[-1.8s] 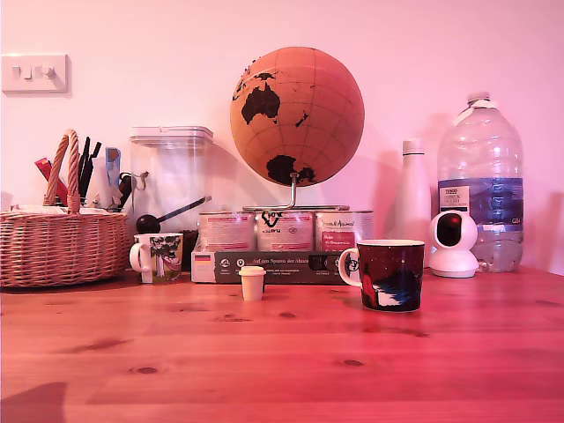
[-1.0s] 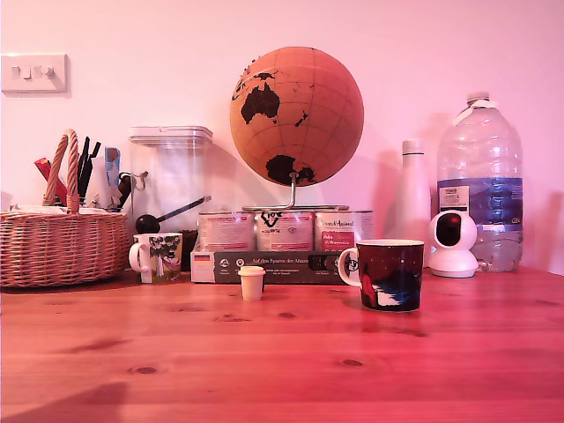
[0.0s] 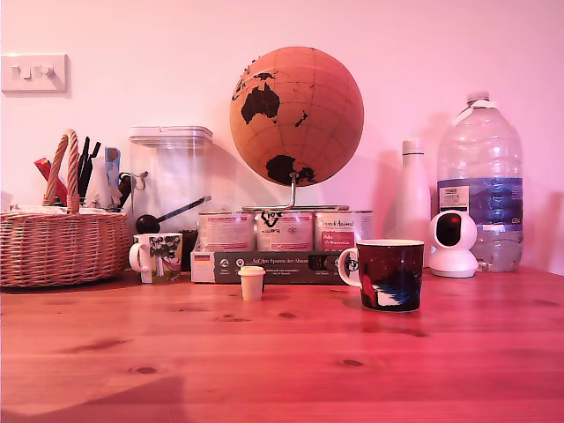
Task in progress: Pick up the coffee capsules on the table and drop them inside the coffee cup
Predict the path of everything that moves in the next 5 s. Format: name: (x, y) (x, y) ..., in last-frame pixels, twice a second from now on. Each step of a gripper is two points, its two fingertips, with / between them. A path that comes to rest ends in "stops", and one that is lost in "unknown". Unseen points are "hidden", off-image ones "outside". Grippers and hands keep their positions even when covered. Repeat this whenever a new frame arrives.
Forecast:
gripper: outside (60, 169)/(60, 169) (81, 183)/(83, 182) (70, 206)/(108, 196) (83, 215)/(135, 203) (107, 238)/(158, 230) (138, 269)/(188, 265) (165, 271)/(212, 268) (192, 272)/(237, 268) (212, 272)/(255, 270) (221, 283)/(262, 280)

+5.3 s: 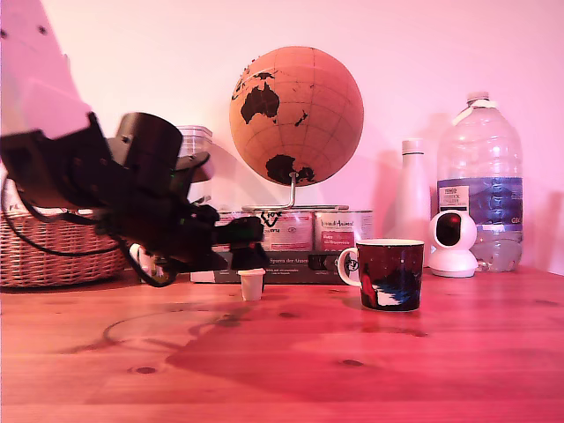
white coffee capsule: (252, 283) (252, 283) (252, 283) (252, 283) (254, 283) (259, 283) (264, 283) (271, 268) (279, 231) (298, 201) (320, 172)
gripper: (229, 269)/(268, 265) (234, 292)/(273, 289) (230, 283)/(268, 280) (237, 293)/(274, 289) (244, 292)/(266, 291) (252, 295)/(267, 294) (264, 298)/(278, 298) (281, 267)/(295, 266) (286, 254)/(300, 252) (278, 205)/(292, 202) (324, 178)/(339, 174)

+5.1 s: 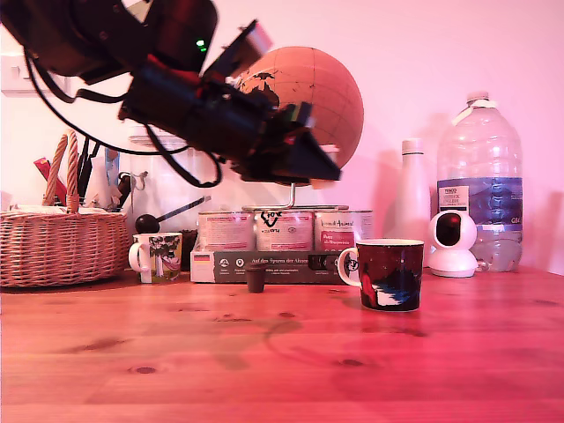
white coffee capsule: (324, 167) (336, 115) (361, 126) (376, 139) (379, 166) (381, 194) (383, 216) hidden hidden hidden hidden
gripper: (328, 177)/(343, 173) (340, 120)/(356, 115) (362, 140)/(377, 134) (384, 178)/(400, 174) (385, 217)/(401, 214) (381, 228)/(397, 226) (382, 228)/(399, 226) (371, 229)/(411, 225) (376, 230)/(401, 227) (377, 234)/(377, 233) (354, 198)/(354, 198)

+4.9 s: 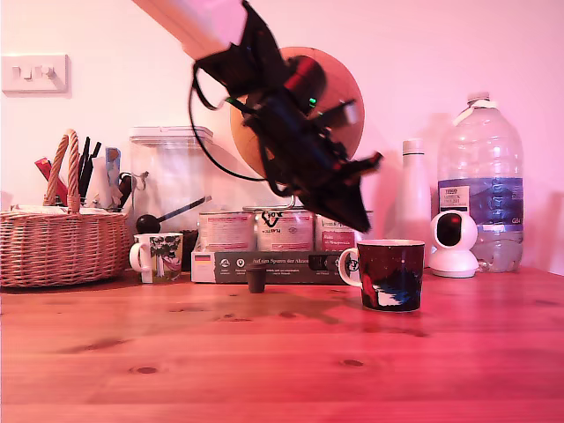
gripper: (360, 213)/(360, 213) (339, 183)/(339, 183) (322, 171)/(323, 171) (269, 167)/(270, 167) (231, 205)/(231, 205) (223, 209)/(224, 209) (214, 214)/(234, 213) (215, 239)/(246, 240) (225, 268)/(255, 269) (238, 277)/(267, 275) (253, 275)/(282, 267)

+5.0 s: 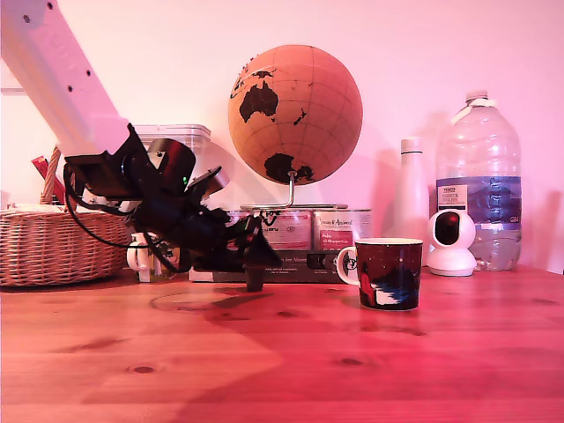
dark brown coffee capsule: (256, 278) (259, 278) (266, 279) (280, 282) (274, 280) (261, 258) (256, 235) (256, 215) (256, 194) (272, 182) (289, 170)
gripper: (253, 275)/(282, 267) (261, 289)/(289, 275) (271, 283)/(289, 275) (285, 278)/(297, 273) (279, 282)/(291, 276) (267, 247)/(279, 242) (261, 260)/(274, 255) (259, 214)/(273, 208) (263, 191)/(279, 184) (284, 191)/(301, 184) (298, 161)/(316, 154)

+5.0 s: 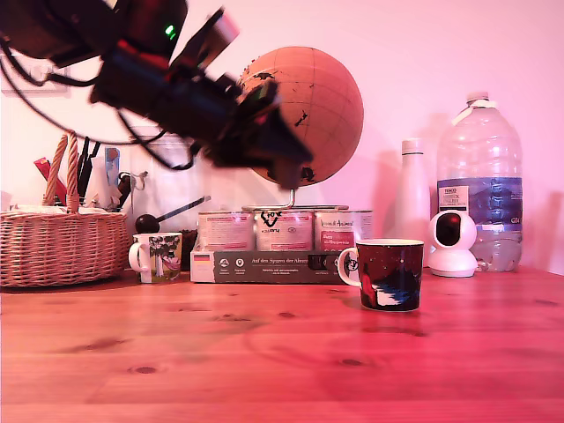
dark brown coffee capsule: (289, 170) (316, 174) (343, 178) (366, 192) (383, 219) (385, 219) hidden hidden hidden hidden hidden
gripper: (298, 161)/(316, 154) (313, 142)/(332, 135) (350, 165)/(370, 158) (374, 192)/(393, 185) (389, 217)/(409, 211) (392, 217)/(413, 210) (383, 220)/(425, 205) (395, 203)/(410, 197) (377, 202)/(377, 202) (343, 200)/(344, 200) (278, 200)/(278, 200)

